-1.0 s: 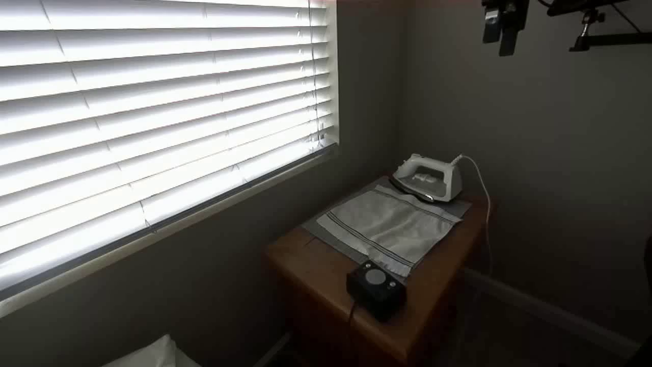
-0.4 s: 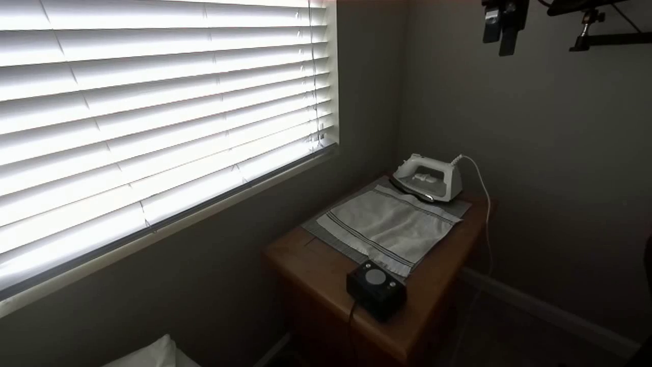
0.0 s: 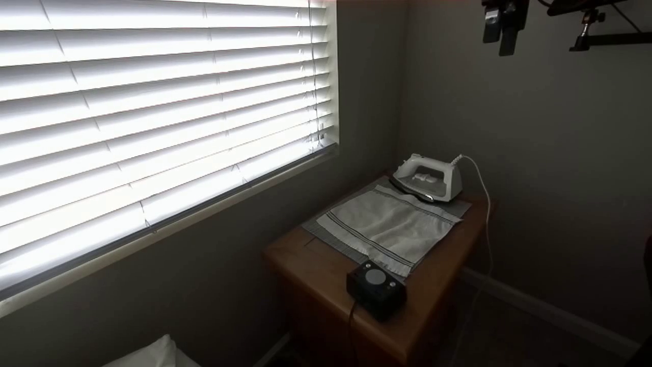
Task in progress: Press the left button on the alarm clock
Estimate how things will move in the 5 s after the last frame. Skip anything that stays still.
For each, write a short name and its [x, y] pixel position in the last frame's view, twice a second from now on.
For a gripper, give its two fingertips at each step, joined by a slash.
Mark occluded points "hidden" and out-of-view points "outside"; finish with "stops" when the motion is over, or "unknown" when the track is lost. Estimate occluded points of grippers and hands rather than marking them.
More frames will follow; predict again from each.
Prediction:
gripper: [507, 56]/[492, 44] [505, 56]/[492, 45] [474, 92]/[469, 84] [446, 173]/[436, 180] [440, 211]/[429, 225] [438, 208]/[427, 221] [431, 232]/[422, 245] [411, 266]/[407, 271] [399, 274]/[399, 274] [395, 283]/[395, 284] [398, 283]/[397, 283]

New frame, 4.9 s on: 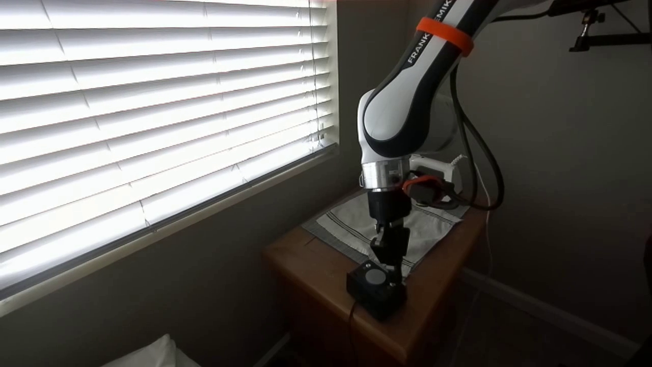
gripper: [397, 283]/[397, 283] [397, 284]/[397, 284] [396, 284]/[396, 284] [395, 285]/[395, 285] [397, 287]/[396, 287] [394, 285]/[394, 285] [385, 265]/[385, 265] [386, 263]/[386, 264] [390, 262]/[387, 264] [409, 214]/[396, 225] [449, 147]/[427, 166]

